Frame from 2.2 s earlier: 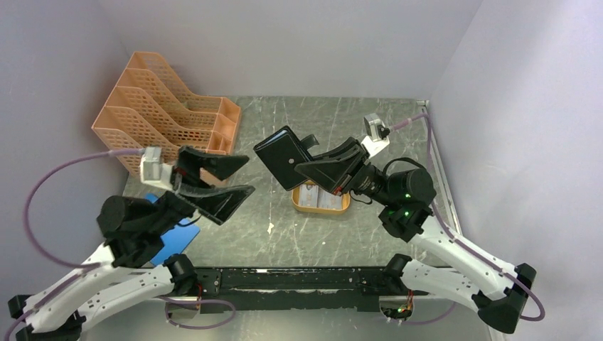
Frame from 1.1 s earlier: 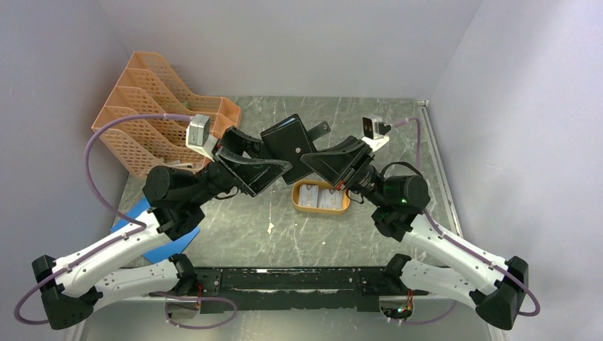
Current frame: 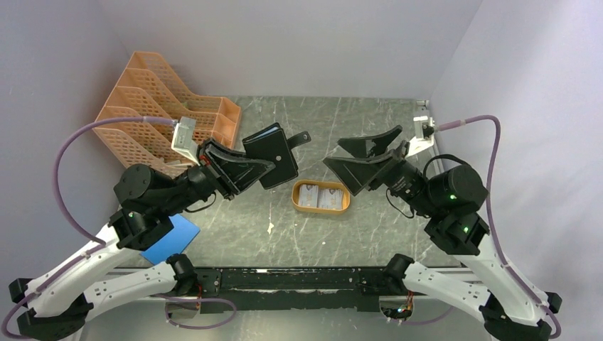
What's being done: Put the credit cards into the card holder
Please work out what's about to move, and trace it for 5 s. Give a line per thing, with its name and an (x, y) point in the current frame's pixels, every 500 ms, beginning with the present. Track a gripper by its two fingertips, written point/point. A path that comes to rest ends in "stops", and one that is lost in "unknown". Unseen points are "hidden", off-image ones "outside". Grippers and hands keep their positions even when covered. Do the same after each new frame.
black card holder: (271, 155) (271, 160) (271, 165) (270, 168) (271, 168) (271, 167) (268, 166) (264, 165) stops
robot's left gripper: (274, 159)/(275, 160) (273, 169)/(273, 170) (272, 170)/(272, 171) (274, 169)/(274, 170) (279, 168)/(279, 175) (271, 171)/(270, 178) (276, 172)/(275, 176) (269, 172)/(269, 173) (264, 172)/(265, 173) (265, 174)/(266, 175) (267, 176)/(268, 177)
robot's right gripper: (325, 156)/(338, 139) (301, 183)/(308, 160) (293, 191)/(286, 173) (287, 183)/(285, 179) (286, 180)/(285, 178) (286, 177)/(285, 176) (286, 178)/(285, 176) (301, 174)/(302, 162) (321, 152)/(334, 143) (307, 154)/(321, 144) (300, 154)/(309, 148)

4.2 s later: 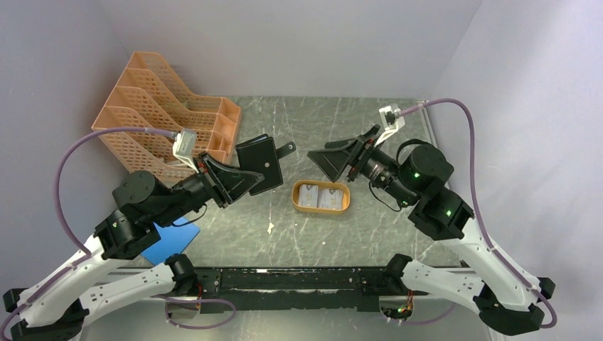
black card holder: (260, 165) (262, 167) (263, 169) (267, 166) (271, 161) (276, 156) (278, 154) stops
robot's left gripper: (262, 172)/(263, 172) (266, 175)/(267, 177) (266, 176)/(267, 178) (265, 176)/(265, 178) (264, 176)/(265, 177) (275, 161)/(277, 162) (279, 160)/(280, 161) stops
robot's right gripper: (310, 151)/(325, 143) (304, 154)/(314, 146) (298, 153)/(304, 149) (296, 151)/(297, 151) (298, 152)/(298, 152) (300, 157)/(300, 157) (296, 158)/(296, 158) (294, 154)/(294, 154) (292, 153)/(292, 153) stops

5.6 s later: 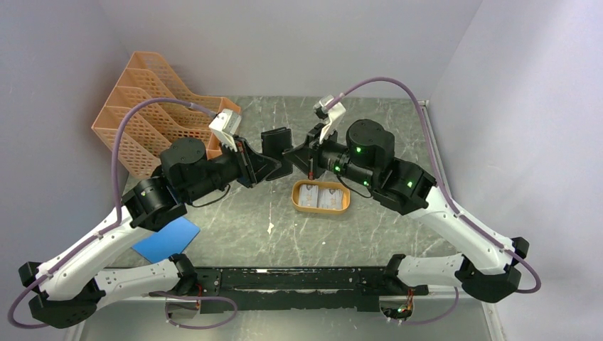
black card holder: (277, 154) (275, 156) (275, 157) (275, 158) (271, 160) (268, 180) (275, 211) (276, 218) (274, 220) stops
robot's left gripper: (279, 162)/(280, 163) (278, 165)/(279, 166) (278, 166)/(279, 167) (278, 167)/(280, 168) (275, 168)/(277, 169) (266, 181)/(267, 182) (276, 218)/(278, 218) (272, 223)/(279, 224) (245, 217)/(267, 219) (227, 171)/(251, 174) (212, 162)/(243, 167)
robot's right gripper: (285, 154)/(285, 154) (282, 157)/(282, 157) (281, 158)/(281, 158) (280, 158)/(280, 158) (277, 161)/(278, 160) (287, 184)/(307, 164) (297, 194)/(319, 180) (298, 188)/(321, 175) (309, 178)/(338, 177) (339, 148)/(371, 155) (365, 141)/(397, 146)

